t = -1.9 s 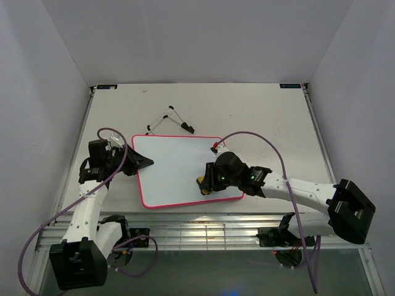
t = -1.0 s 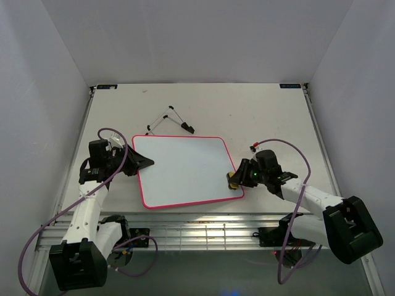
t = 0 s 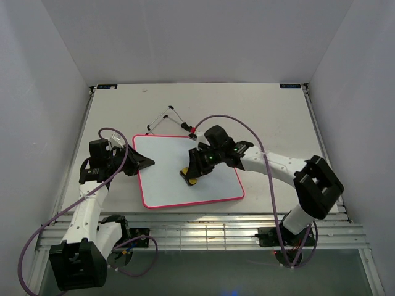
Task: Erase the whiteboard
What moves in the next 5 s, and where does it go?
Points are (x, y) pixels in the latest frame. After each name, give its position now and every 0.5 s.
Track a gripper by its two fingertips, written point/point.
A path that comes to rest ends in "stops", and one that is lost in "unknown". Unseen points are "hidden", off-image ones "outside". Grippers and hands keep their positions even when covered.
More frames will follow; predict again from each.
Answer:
pink-framed whiteboard: (185, 170) (186, 170) (186, 171) (185, 170) (184, 159) (182, 134) (178, 105) (166, 90) (163, 98) (158, 100) (158, 106)
yellow and black eraser: (188, 176) (208, 162) (230, 162) (259, 162) (265, 161) stops
robot's left gripper: (151, 164)/(153, 162) (151, 165)/(153, 163) (152, 165)/(153, 163) (153, 162)/(154, 161) (152, 150)/(153, 150) (151, 124)/(151, 123) (147, 99)/(148, 99) (137, 94)/(137, 94) (134, 102)/(135, 102) (129, 103)/(130, 103) (130, 109)/(131, 109)
robot's right gripper: (186, 176)/(190, 174) (206, 163)/(210, 163) (229, 161)/(233, 162) (257, 160)/(262, 161) (263, 161)/(276, 163) (264, 143)/(278, 146) (254, 151)/(269, 152) (247, 153)/(262, 153) (244, 155)/(258, 154) (242, 157)/(256, 156) (239, 160)/(253, 157)

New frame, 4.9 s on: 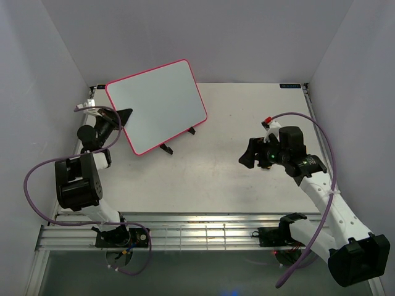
pink-framed whiteboard: (158, 105) (157, 107) (157, 108) (155, 113) (155, 112) (157, 106) (159, 106) (157, 109) (153, 113) (151, 115) (151, 116)
robot's left gripper: (131, 108)/(131, 108) (130, 114)/(130, 114) (131, 117)/(131, 117) (128, 126)/(131, 125) (128, 124)/(131, 124) (129, 114)/(133, 115) (131, 116)/(134, 116) (128, 123)/(132, 123) (125, 129)/(129, 129) (124, 132)/(128, 132) (112, 135)/(128, 135)
robot's right gripper: (239, 159)/(253, 157) (237, 161)/(251, 158) (236, 162)/(249, 158) (236, 163)/(249, 159) (236, 163)/(249, 159) (236, 164)/(249, 159) (234, 166)/(247, 162) (232, 168)/(245, 163) (231, 171)/(244, 165) stops

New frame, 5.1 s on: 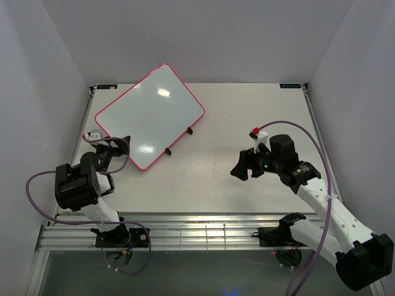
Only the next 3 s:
robot's left gripper: (112, 135)/(128, 135) (98, 139)/(116, 134) (72, 112)/(89, 99) (107, 139)/(127, 133) (103, 153)/(126, 149) stops
robot's right gripper: (231, 172)/(243, 166) (230, 172)/(243, 166) (234, 165)/(250, 160) (262, 147)/(284, 145) (281, 160)/(305, 160) (278, 163)/(302, 163) (278, 164)/(302, 164)

